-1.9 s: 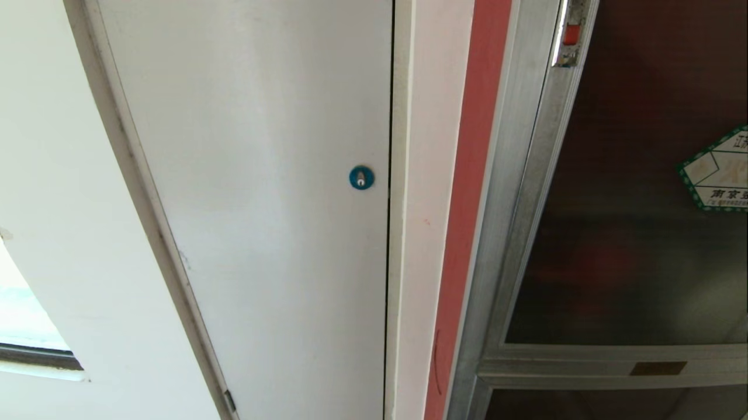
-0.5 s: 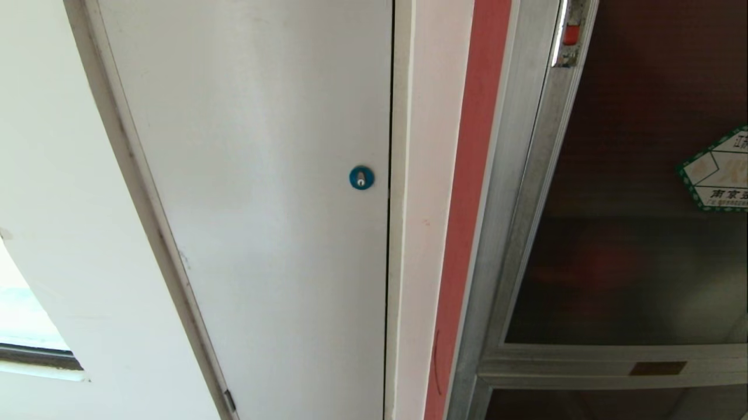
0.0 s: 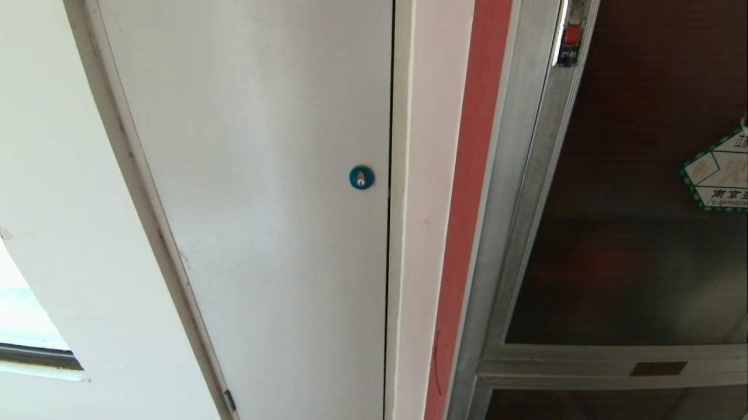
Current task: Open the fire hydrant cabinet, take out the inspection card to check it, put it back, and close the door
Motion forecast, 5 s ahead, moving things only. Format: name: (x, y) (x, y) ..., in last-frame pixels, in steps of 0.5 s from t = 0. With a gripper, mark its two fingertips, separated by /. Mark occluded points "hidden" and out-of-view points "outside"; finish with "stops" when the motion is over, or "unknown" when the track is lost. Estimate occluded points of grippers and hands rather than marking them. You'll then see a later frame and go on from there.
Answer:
right gripper: outside (624, 29)/(622, 38) (574, 27)/(573, 36) (567, 31)/(566, 38) (567, 40)/(566, 47) (571, 41)/(570, 49) (579, 47)/(576, 54) (564, 27)/(575, 22) (555, 14)/(574, 3) (554, 10)/(573, 2) (565, 13)/(576, 6)

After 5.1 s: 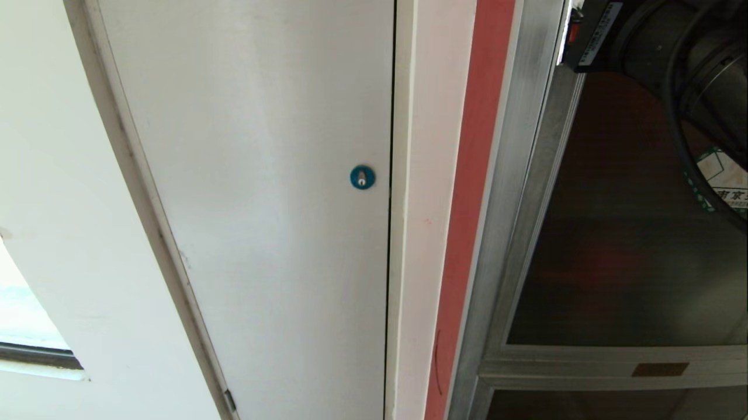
metal-framed glass cabinet door: (645, 195) (651, 203) (657, 210) stops
right gripper: (568, 14)/(577, 7) (588, 9)/(598, 4) (607, 3)/(619, 0) (600, 8)/(654, 0) outside outside outside outside outside outside outside

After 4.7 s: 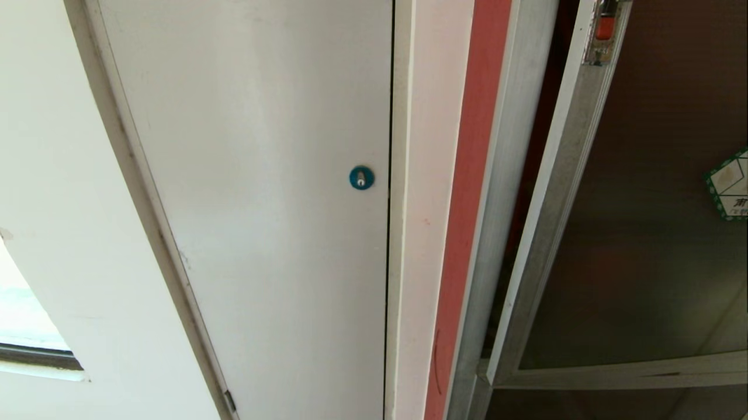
left gripper: outside outside outside outside (50, 401)/(44, 396) (188, 346)/(184, 341) (326, 291)/(323, 286) (446, 249)/(444, 244) (488, 254)/(485, 250) (512, 248)/(508, 244) (518, 241)/(514, 236)

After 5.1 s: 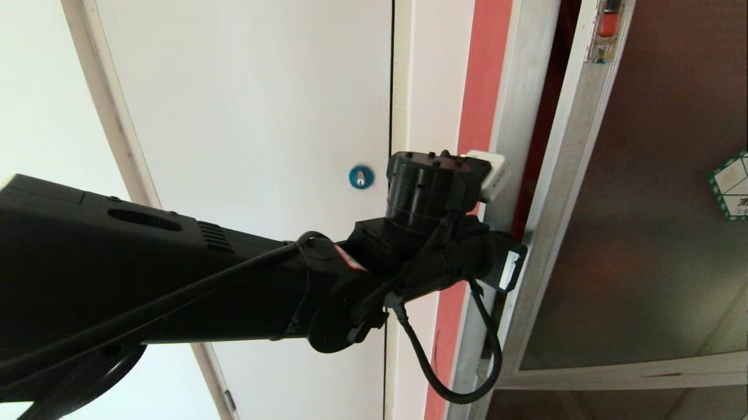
metal-framed glass cabinet door: (656, 210) (658, 211) (672, 234) (692, 288) (719, 350) hidden hidden hidden hidden hidden hidden
left gripper: (519, 239)/(514, 234) (531, 226)/(526, 222) (564, 250)/(559, 245) (637, 294)/(632, 289) (713, 355)/(707, 349) outside outside outside (633, 341)/(627, 335) (464, 276)/(460, 271) (292, 234)/(288, 229)

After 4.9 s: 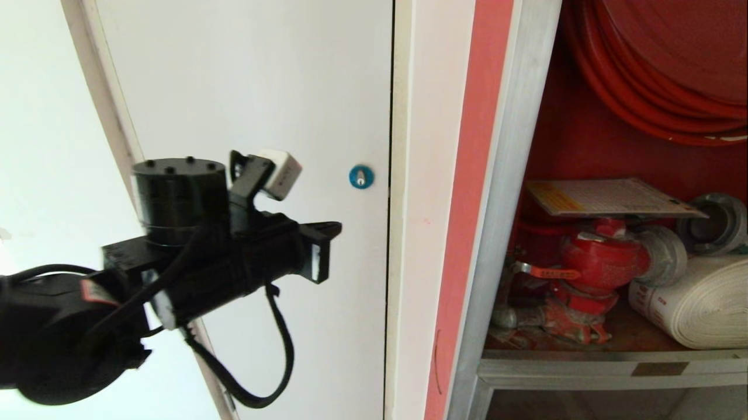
left gripper: (341, 229)/(338, 224) (156, 250)/(153, 243) outside outside outside outside outside outside outside outside outside

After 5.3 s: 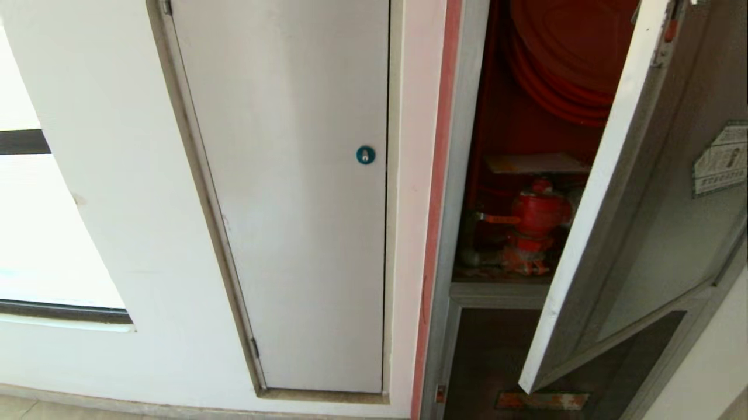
metal-framed glass cabinet door: (662, 181) (624, 153) (603, 137) stops
right gripper: outside outside outside outside outside outside outside outside (669, 216)/(668, 222) (523, 152)/(525, 157) (485, 140)/(490, 142)

